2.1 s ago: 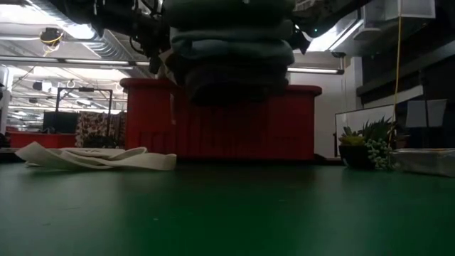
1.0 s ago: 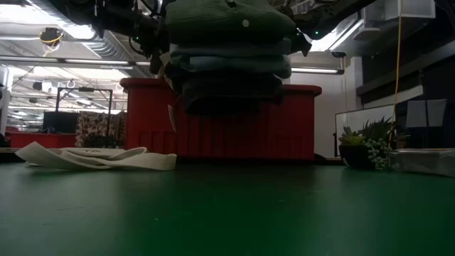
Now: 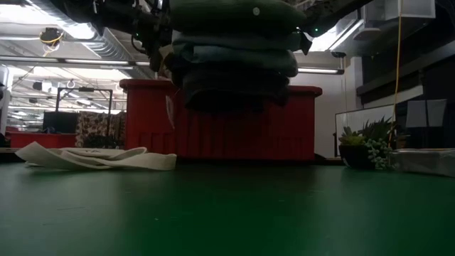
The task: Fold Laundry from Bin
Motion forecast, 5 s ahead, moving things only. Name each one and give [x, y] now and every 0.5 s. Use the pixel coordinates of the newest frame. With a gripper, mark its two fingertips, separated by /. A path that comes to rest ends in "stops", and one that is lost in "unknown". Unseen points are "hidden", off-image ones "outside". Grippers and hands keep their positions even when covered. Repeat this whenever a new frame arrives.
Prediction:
stack of folded clothes: [233, 52] [235, 49] [238, 43] [240, 40] [243, 36] [246, 31] [241, 44] [231, 67] [221, 90] [218, 100] [219, 100]
left gripper: [198, 37]/[196, 65] [200, 34]/[197, 63] [201, 27]/[198, 58] [201, 23]/[198, 55] [200, 16]/[197, 51] [192, 7]/[188, 46] [180, 19]/[176, 64] [166, 45]/[162, 96] [152, 71]/[148, 129] [144, 82]/[140, 144] [141, 82]/[137, 147]
right gripper: [266, 40]/[269, 67] [267, 37]/[270, 65] [269, 31]/[272, 60] [270, 26]/[273, 58] [272, 19]/[275, 54] [277, 11]/[280, 49] [283, 22]/[285, 66] [289, 47]/[291, 98] [296, 72]/[296, 130] [300, 82]/[300, 143] [303, 82]/[303, 145]

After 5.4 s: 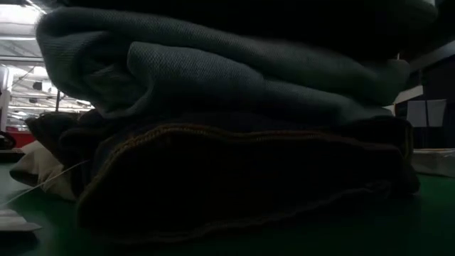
stack of folded clothes: [220, 100] [217, 100] [214, 100] [172, 101] [121, 103] [121, 103] [121, 103] [121, 103] [121, 103] [119, 103] [81, 109]
left gripper: [139, 82]/[135, 149] [131, 82]/[127, 149] [122, 82]/[119, 149] [99, 82]/[97, 148] [71, 82]/[71, 146] [71, 82]/[71, 146] [71, 82]/[71, 146] [71, 82]/[71, 146] [71, 82]/[71, 146] [71, 82]/[71, 146] [54, 85]/[54, 149]
right gripper: [306, 82]/[306, 146] [307, 80]/[309, 143] [309, 79]/[312, 139] [287, 80]/[299, 129] [259, 82]/[281, 117] [295, 96]/[313, 121] [291, 124]/[313, 142] [281, 112]/[299, 148] [270, 100]/[284, 153] [249, 85]/[267, 147] [200, 73]/[215, 126]

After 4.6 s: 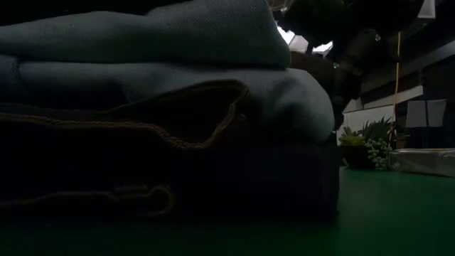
stack of folded clothes: [119, 103] [71, 110] [71, 111] [71, 111] [71, 113] [71, 116] [71, 117] [55, 117] [44, 118] [41, 119] [46, 119]
left gripper: [71, 82]/[71, 146] [50, 85]/[50, 149] [50, 85]/[50, 149] [50, 85]/[50, 149] [50, 85]/[50, 149] [50, 85]/[50, 149] [50, 85]/[50, 149] [45, 85]/[45, 152] [43, 87]/[43, 153] [43, 91]/[43, 153] [48, 92]/[48, 153]
right gripper: [245, 82]/[263, 146] [188, 71]/[203, 121] [188, 73]/[203, 121] [191, 79]/[203, 120] [208, 95]/[223, 134] [235, 116]/[257, 159] [229, 122]/[246, 176] [188, 107]/[203, 183] [167, 102]/[183, 183] [160, 107]/[180, 180] [165, 112]/[185, 176]

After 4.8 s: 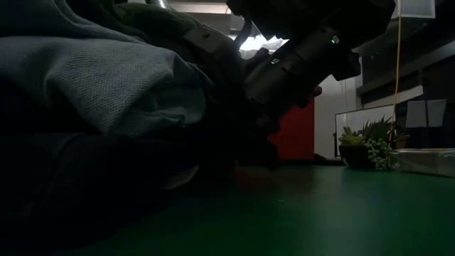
stack of folded clothes: [39, 119] [57, 117] [125, 108] [191, 102] [227, 100] [225, 99] [220, 96] [220, 92] [232, 69] [244, 43] [255, 28]
left gripper: [43, 92]/[43, 153] [57, 92]/[57, 153] [89, 92]/[89, 153] [122, 92]/[122, 153] [139, 93]/[139, 153] [139, 97]/[139, 152] [139, 100]/[139, 149] [139, 100]/[139, 146] [146, 78]/[146, 119] [157, 49]/[157, 87] [168, 26]/[167, 61]
right gripper: [156, 110]/[178, 178] [178, 114]/[196, 174] [228, 114]/[240, 168] [277, 110]/[287, 166] [306, 107]/[313, 164] [306, 107]/[313, 163] [306, 107]/[313, 162] [306, 103]/[313, 160] [312, 78]/[319, 130] [319, 44]/[326, 92] [323, 19]/[329, 63]

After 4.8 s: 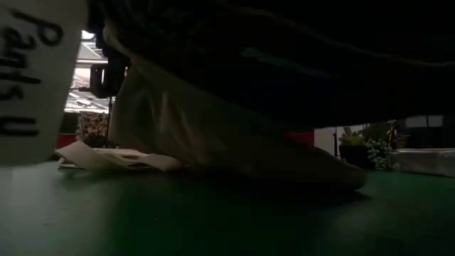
stack of folded clothes: [252, 32] [258, 22] [261, 15] [251, 16] [242, 18] [191, 53] [181, 80] [180, 88] [179, 90] [170, 92] [130, 90]
left gripper: [164, 32]/[164, 68] [175, 18]/[173, 52] [181, 7]/[177, 39] [162, 7]/[158, 39] [142, 7]/[139, 39] [118, 49]/[118, 84] [111, 82]/[111, 121] [109, 90]/[109, 131] [108, 91]/[108, 135] [103, 92]/[103, 139] [83, 92]/[83, 141]
right gripper: [323, 25]/[331, 71] [321, 11]/[327, 51] [319, 0]/[322, 36] [312, 2]/[316, 39] [306, 4]/[309, 43] [279, 54]/[286, 99] [277, 87]/[284, 136] [279, 95]/[287, 146] [282, 97]/[289, 150] [282, 99]/[290, 152] [268, 95]/[284, 151]

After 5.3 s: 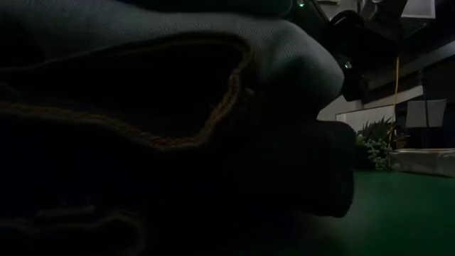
stack of folded clothes: [107, 89] [105, 90] [126, 94] [138, 95] [136, 94] [131, 88] [136, 70] [171, 41] [208, 20] [221, 15] [235, 11]
left gripper: [71, 92]/[71, 142] [71, 92]/[71, 142] [76, 95]/[76, 142] [78, 96]/[78, 142] [78, 96]/[78, 141] [78, 92]/[78, 134] [81, 75]/[81, 117] [92, 46]/[92, 84] [116, 21]/[115, 55] [147, 10]/[146, 40] [178, 0]/[176, 25]
right gripper: [259, 92]/[281, 149] [247, 89]/[267, 146] [251, 96]/[267, 150] [250, 100]/[264, 151] [241, 98]/[255, 148] [233, 90]/[247, 140] [237, 70]/[250, 119] [254, 39]/[263, 85] [268, 15]/[275, 58] [273, 7]/[278, 44] [277, 0]/[281, 30]

